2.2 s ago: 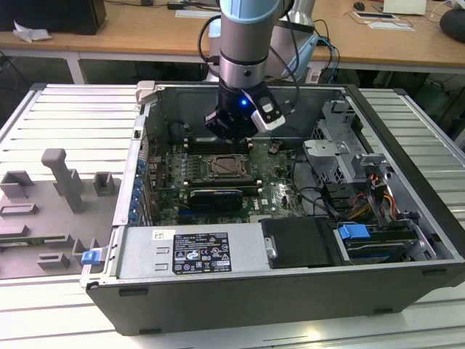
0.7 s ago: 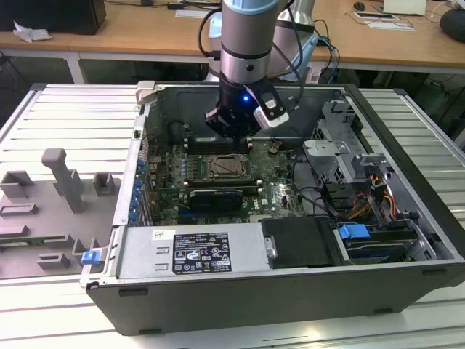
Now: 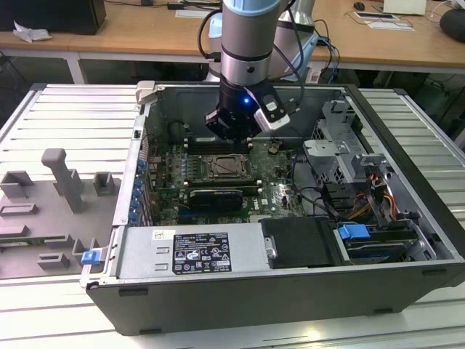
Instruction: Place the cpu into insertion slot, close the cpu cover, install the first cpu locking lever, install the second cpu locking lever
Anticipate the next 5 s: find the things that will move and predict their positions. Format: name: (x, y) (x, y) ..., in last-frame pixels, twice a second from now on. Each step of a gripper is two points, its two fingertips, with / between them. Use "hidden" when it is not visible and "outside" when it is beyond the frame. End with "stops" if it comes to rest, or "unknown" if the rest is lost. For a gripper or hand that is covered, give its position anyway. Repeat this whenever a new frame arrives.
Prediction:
gripper: (236, 151)/(236, 151) (236, 152)/(236, 152) (237, 155)/(237, 155) (237, 154)/(236, 154) (237, 156)/(237, 156) (237, 158)/(237, 158) (237, 159)/(237, 159) stops

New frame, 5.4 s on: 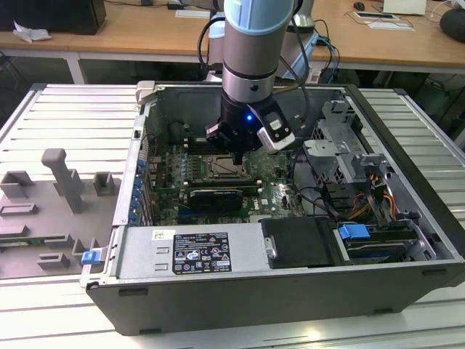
gripper: (238, 163)/(238, 163) (238, 166)/(237, 166) (235, 167)/(235, 167) (233, 169)/(233, 169) (230, 169)/(229, 169) (227, 170)/(226, 170) (223, 173)/(223, 173) (219, 174)/(218, 174) (217, 175)/(217, 175) (213, 177)/(212, 177) (211, 179)/(211, 179)

